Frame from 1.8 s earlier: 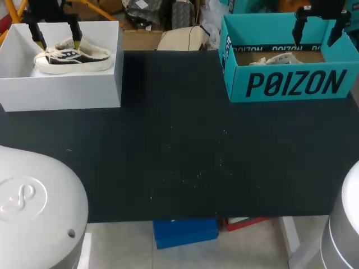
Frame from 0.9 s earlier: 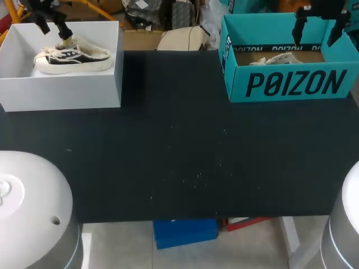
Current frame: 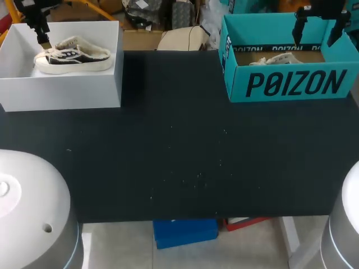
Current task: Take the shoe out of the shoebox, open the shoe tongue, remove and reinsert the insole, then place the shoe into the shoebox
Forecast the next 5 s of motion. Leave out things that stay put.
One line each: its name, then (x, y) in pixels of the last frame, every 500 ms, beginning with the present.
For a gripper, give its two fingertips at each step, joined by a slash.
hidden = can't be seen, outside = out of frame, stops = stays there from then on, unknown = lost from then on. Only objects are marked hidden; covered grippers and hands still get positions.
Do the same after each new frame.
black and white canvas sneaker: (73, 57) (73, 57) (73, 57) (73, 57) (73, 57) (74, 58) (75, 59) (75, 59) (75, 59) (70, 52) (84, 47)
robot's left gripper: (47, 34)/(49, 48) (52, 40)/(52, 55) (68, 49)/(67, 60) (76, 58)/(75, 64) (75, 61)/(75, 66) (73, 58)/(72, 64) (71, 60)/(70, 68) (74, 64)/(73, 71) (74, 67)/(74, 68) (73, 59)/(73, 59) (72, 37)/(72, 37)

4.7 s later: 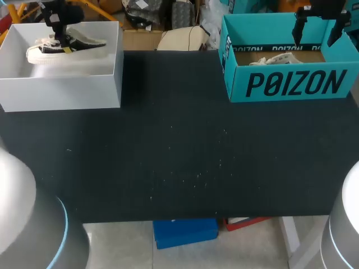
black and white canvas sneaker: (67, 47) (96, 48) (124, 48) (153, 75) (167, 106) (178, 132) (178, 138) stops
robot's left gripper: (70, 52)/(70, 52) (79, 26)/(79, 26) (120, 32)/(120, 32) (160, 82)/(160, 83) (181, 119)/(181, 119) (184, 136)/(184, 137) (189, 138)/(189, 148) (187, 110)/(184, 135) (159, 105)/(152, 130) (149, 109)/(140, 134) (149, 109)/(140, 134)

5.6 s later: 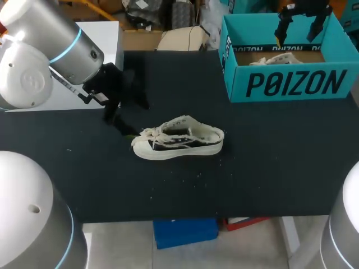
robot's left gripper: (149, 109)/(140, 134) (143, 99)/(140, 124) (135, 114)/(130, 139) stops
robot's right gripper: (280, 46)/(306, 41) (285, 52)/(304, 41) (286, 54)/(305, 42) (277, 84)/(287, 68) (276, 91)/(278, 73) (253, 130)/(258, 106) (248, 134)/(253, 109) (236, 142)/(236, 116) (224, 145)/(222, 122) (214, 148)/(214, 127) (207, 151)/(206, 130)

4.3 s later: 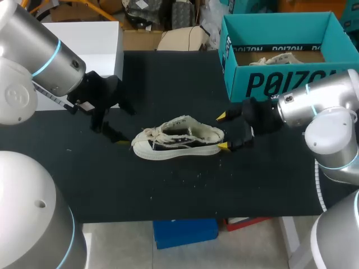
robot's left gripper: (134, 114)/(130, 140) (134, 114)/(130, 140) (134, 114)/(130, 140) (134, 113)/(130, 138) (139, 106)/(145, 129) (142, 103)/(150, 124) (145, 105)/(164, 119) (143, 107)/(170, 114) (153, 109)/(183, 109) (156, 110)/(186, 110) (164, 117)/(193, 118)
robot's right gripper: (218, 146)/(217, 124) (210, 151)/(210, 129) (206, 152)/(205, 131) (206, 153)/(206, 135) stops

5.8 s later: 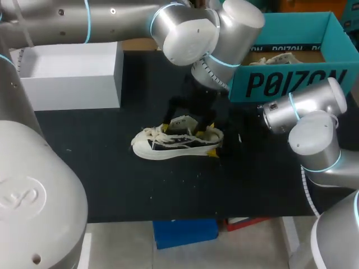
robot's left gripper: (165, 129)/(191, 135) (171, 129)/(185, 134) (180, 131)/(181, 131) (180, 122)/(180, 123) (162, 123)/(163, 123) (151, 130)/(151, 130) (136, 123)/(153, 126) (121, 128)/(148, 132) (117, 133)/(144, 136) (132, 118)/(154, 125) (161, 118)/(163, 119)

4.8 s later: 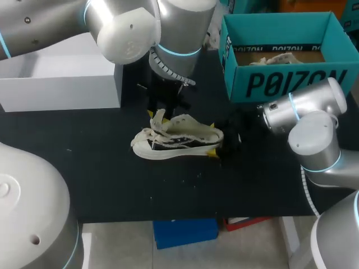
robot's left gripper: (152, 116)/(162, 121) (165, 119)/(165, 119) (168, 116)/(168, 116) (170, 118)/(170, 118) (180, 117)/(180, 117) (189, 127)/(189, 127) (189, 142)/(189, 142) (188, 148)/(188, 148) (188, 149)/(188, 149) (190, 149)/(190, 149) (191, 151)/(191, 151)

